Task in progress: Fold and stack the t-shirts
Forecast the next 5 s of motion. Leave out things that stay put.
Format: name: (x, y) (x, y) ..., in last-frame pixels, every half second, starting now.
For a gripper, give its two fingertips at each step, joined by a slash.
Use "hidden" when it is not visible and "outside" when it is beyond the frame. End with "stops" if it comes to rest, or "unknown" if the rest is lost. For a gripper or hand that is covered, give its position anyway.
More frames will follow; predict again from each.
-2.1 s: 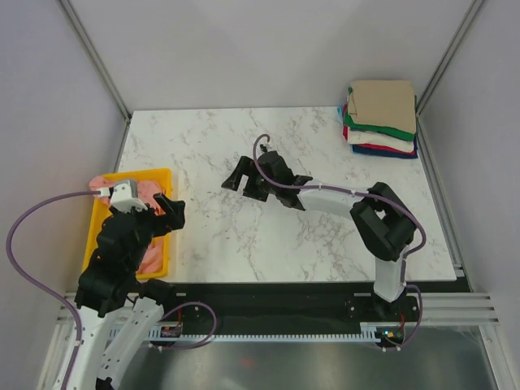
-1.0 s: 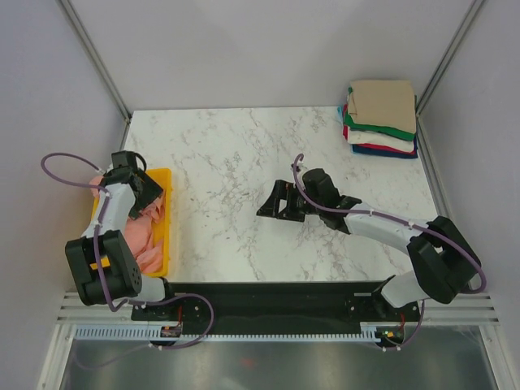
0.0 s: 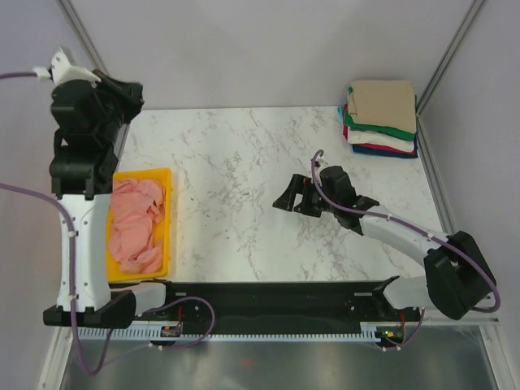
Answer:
pink t-shirt: (133, 223) (133, 223) (133, 223) (137, 217) (181, 167) (265, 119) (284, 164) (281, 167) (282, 166) (288, 166) (294, 172)
robot's left gripper: (139, 85)/(139, 85) (132, 160)/(151, 139) (140, 204)/(155, 186) (153, 204)/(153, 204) (180, 63)/(180, 63) (260, 154)/(260, 154) (271, 228)/(286, 230) (206, 193)/(224, 188) (198, 210)/(215, 206) (198, 210)/(215, 206) (205, 212)/(219, 208)
robot's right gripper: (274, 205)/(293, 209) (285, 190)/(306, 191) (288, 203)/(309, 204) (289, 207)/(311, 208) (297, 202)/(319, 204) (340, 179)/(366, 186) (309, 209)/(333, 212) (278, 243)/(299, 245) (262, 227)/(270, 227) (309, 202)/(312, 202) (330, 233)/(355, 235)

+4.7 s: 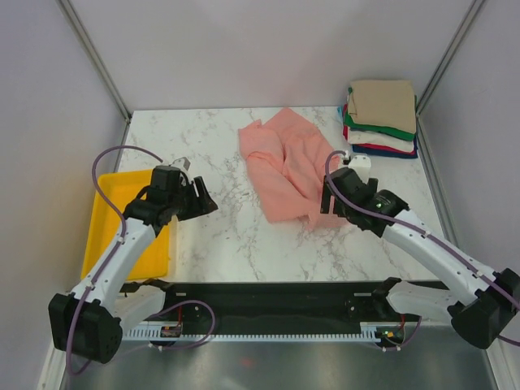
pink t-shirt: (293, 168) (295, 175) (299, 180) (299, 180) (300, 215) (301, 239) (301, 239) (301, 239) (298, 234) (298, 232) (297, 237)
robot's left gripper: (200, 211)/(216, 206) (206, 213)/(220, 209) (214, 208)/(226, 203) (193, 195)/(208, 192) (189, 196)/(204, 194) (188, 196)/(204, 194) (188, 196)/(204, 194) (188, 196)/(204, 194) (189, 197)/(204, 194) (185, 194)/(201, 192) (216, 173)/(229, 169)
robot's right gripper: (326, 204)/(355, 206) (332, 233)/(353, 239) (321, 209)/(342, 214) (295, 167)/(312, 169) (301, 223)/(301, 223) (301, 190)/(327, 192) (304, 167)/(324, 169) (308, 164)/(317, 164) (298, 147)/(298, 147) (355, 138)/(355, 138) (352, 217)/(352, 217)

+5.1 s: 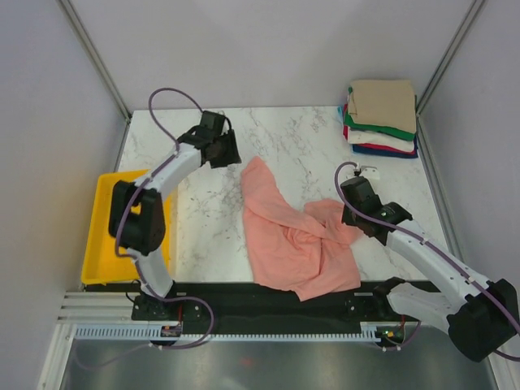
pink t-shirt: (297, 239) (297, 239) (297, 239) (293, 228) (290, 182) (324, 198) (298, 218) (283, 230) (284, 229) (283, 220) (278, 194)
robot's left gripper: (228, 165)/(240, 161) (247, 155)/(259, 153) (262, 162)/(262, 162) (237, 130)/(237, 130) (147, 100)/(147, 100) (115, 113)/(115, 113) (168, 95)/(168, 95) (193, 149)/(203, 147) (216, 166)/(225, 164) (217, 175)/(223, 172) (208, 150)/(215, 146)
robot's right gripper: (348, 215)/(348, 215) (344, 215)/(344, 215) (343, 216)/(343, 216) (349, 187)/(349, 187) (426, 142)/(426, 142) outside (350, 72)/(350, 72) (317, 124)/(343, 121) (316, 175)/(342, 176) (309, 175)/(333, 177) (296, 149)/(318, 149)

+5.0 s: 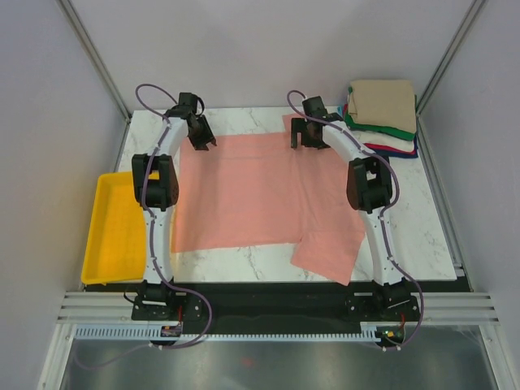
robot's left gripper: (208, 149)/(215, 145) (185, 171)/(195, 165) (186, 236)/(194, 231) (169, 247)/(177, 239) (173, 256)/(179, 249) (172, 250)/(180, 241) (171, 244)/(181, 229) (174, 252)/(184, 240) (180, 244)/(180, 244) (184, 242)/(184, 242) (186, 241)/(186, 241)
robot's right gripper: (295, 148)/(318, 148) (298, 148)/(320, 145) (290, 177)/(314, 174) (295, 197)/(318, 196) (297, 202)/(320, 201) (301, 209)/(324, 208) (301, 212)/(324, 212) (301, 214)/(324, 213) (316, 232)/(342, 236) (315, 271)/(341, 272) (321, 273)/(327, 274)

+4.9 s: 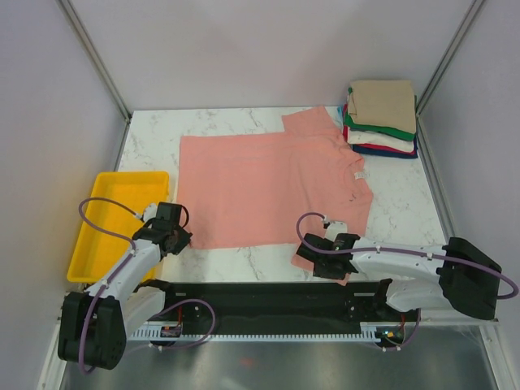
pink t-shirt: (278, 192) (277, 190) (277, 187) (275, 179) (275, 172) (275, 170) (275, 169) (275, 169) (275, 169) (275, 169) (281, 176)
robot's left gripper: (186, 241)/(186, 241) (187, 241)/(187, 241) (188, 226)/(188, 226) (187, 210)/(187, 210) (178, 195)/(178, 195) (179, 187)/(179, 187) (173, 184)/(188, 171) (172, 197)/(191, 181) (181, 223)/(198, 207) (182, 210)/(188, 203) (186, 210)/(186, 210)
robot's right gripper: (320, 273)/(331, 275) (327, 274)/(327, 274) (329, 242)/(329, 242) (334, 205)/(334, 205) (338, 178)/(338, 178) (336, 159)/(336, 159) (319, 146)/(342, 141) (345, 181)/(368, 189) (349, 199)/(366, 212) (355, 198)/(358, 201) (373, 210)/(373, 210)

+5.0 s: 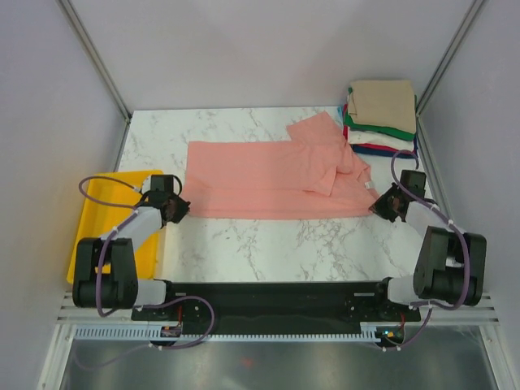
pink t-shirt: (281, 175) (284, 186) (287, 195) stops
robot's left gripper: (186, 210)/(186, 210) (192, 240)/(196, 235) (177, 208)/(193, 196) (173, 210)/(191, 201) (174, 210)/(191, 201) (172, 210)/(190, 201) (173, 210)/(190, 201) (175, 211)/(191, 203) (176, 212)/(192, 204) (178, 202)/(193, 194) (188, 163)/(198, 157)
robot's right gripper: (372, 209)/(372, 209) (376, 222)/(386, 234) (353, 194)/(368, 203) (330, 208)/(340, 212) (329, 201)/(333, 203) (303, 172)/(315, 176) (301, 127)/(317, 130) (298, 132)/(317, 134) (305, 134)/(305, 134) (310, 143)/(310, 143) (313, 147)/(313, 147)

